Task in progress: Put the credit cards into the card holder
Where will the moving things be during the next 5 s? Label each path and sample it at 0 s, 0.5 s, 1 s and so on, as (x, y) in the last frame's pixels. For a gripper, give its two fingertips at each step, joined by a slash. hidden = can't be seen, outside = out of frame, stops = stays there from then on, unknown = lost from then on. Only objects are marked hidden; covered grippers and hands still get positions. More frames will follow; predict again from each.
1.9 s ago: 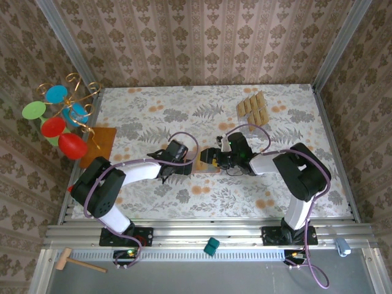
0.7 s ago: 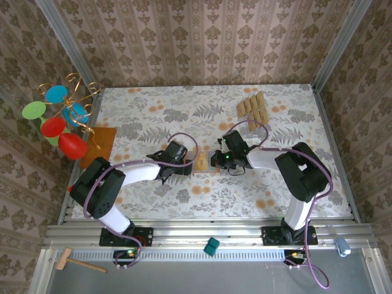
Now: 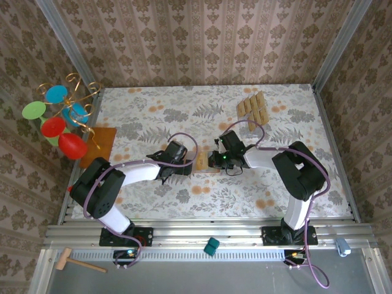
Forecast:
robot's left gripper: (166, 162)/(186, 165) (166, 162)/(186, 165) (166, 162)/(186, 165) (166, 162)/(186, 165) (166, 162)/(186, 165) (166, 162)/(186, 165) (166, 162)/(186, 165) (166, 162)/(186, 165) (166, 162)/(186, 165) (157, 161)/(178, 163) (154, 165)/(175, 167)

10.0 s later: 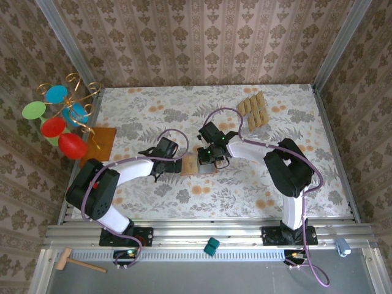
robot's right gripper: (201, 160)/(202, 160) (200, 164)/(201, 164) (200, 164)/(201, 164) (198, 165)/(199, 165) (197, 162)/(198, 161) (197, 166)/(198, 166) (195, 166)/(196, 166) (195, 166)/(195, 165) (194, 166)/(195, 166) (192, 167)/(193, 166) (195, 153)/(200, 152)

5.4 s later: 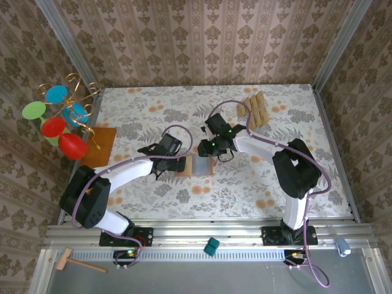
robot's left gripper: (158, 159)/(179, 163) (160, 160)/(181, 163) (162, 159)/(182, 163) (162, 159)/(183, 162) (162, 159)/(183, 163) (159, 161)/(180, 163) (163, 161)/(184, 164) (169, 163)/(189, 168) (174, 162)/(194, 168) stops
robot's right gripper: (201, 153)/(206, 152) (203, 164)/(210, 164) (199, 165)/(208, 165) (200, 167)/(209, 167) (199, 169)/(208, 169) (195, 165)/(204, 165) (205, 160)/(207, 160) (204, 162)/(205, 161) (203, 161)/(204, 161) (202, 161)/(208, 160) (199, 160)/(204, 161)

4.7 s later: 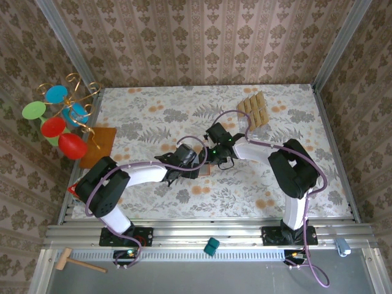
robot's left gripper: (174, 163)/(194, 168) (174, 163)/(194, 168) (174, 164)/(194, 168) (174, 164)/(194, 168) (172, 163)/(193, 168) (165, 156)/(185, 159) (148, 156)/(169, 155) (144, 158)/(164, 155) (143, 160)/(163, 156) (144, 159)/(164, 155) (153, 162)/(172, 159)
robot's right gripper: (201, 161)/(207, 161) (199, 161)/(205, 162) (200, 162)/(205, 162) (201, 162)/(206, 163) (198, 163)/(204, 164) (195, 162)/(201, 164) (180, 161)/(189, 163) (176, 164)/(185, 165) (172, 162)/(185, 164) (176, 149)/(189, 152) (231, 114)/(240, 116)

